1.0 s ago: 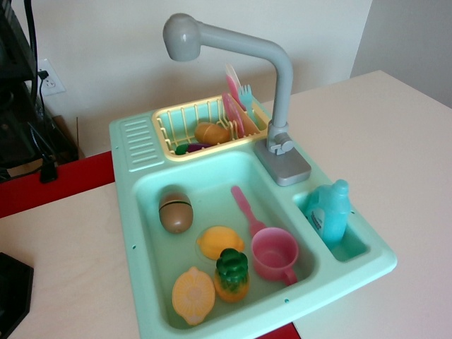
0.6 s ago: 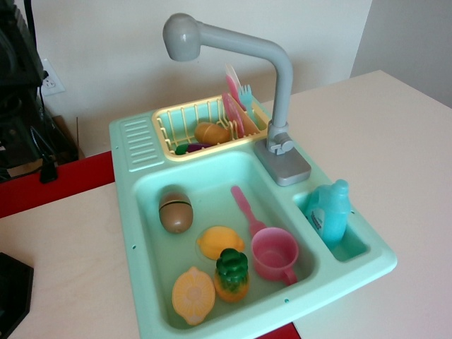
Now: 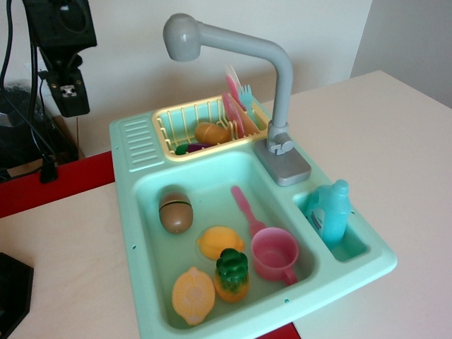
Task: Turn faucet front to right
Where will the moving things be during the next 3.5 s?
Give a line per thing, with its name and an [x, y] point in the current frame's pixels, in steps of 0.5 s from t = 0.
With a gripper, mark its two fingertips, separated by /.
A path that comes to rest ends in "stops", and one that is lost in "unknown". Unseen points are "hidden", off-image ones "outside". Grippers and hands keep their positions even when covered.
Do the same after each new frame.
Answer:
gray toy faucet: [254, 82] [255, 83] [258, 86] [261, 89] stops
black robot gripper: [73, 114]/[78, 110] [124, 119]/[128, 115] [136, 162]/[141, 156] [148, 205]/[155, 198] [139, 206]/[146, 199] [99, 144]/[105, 139] [56, 137]/[72, 134] [21, 143]/[47, 141]

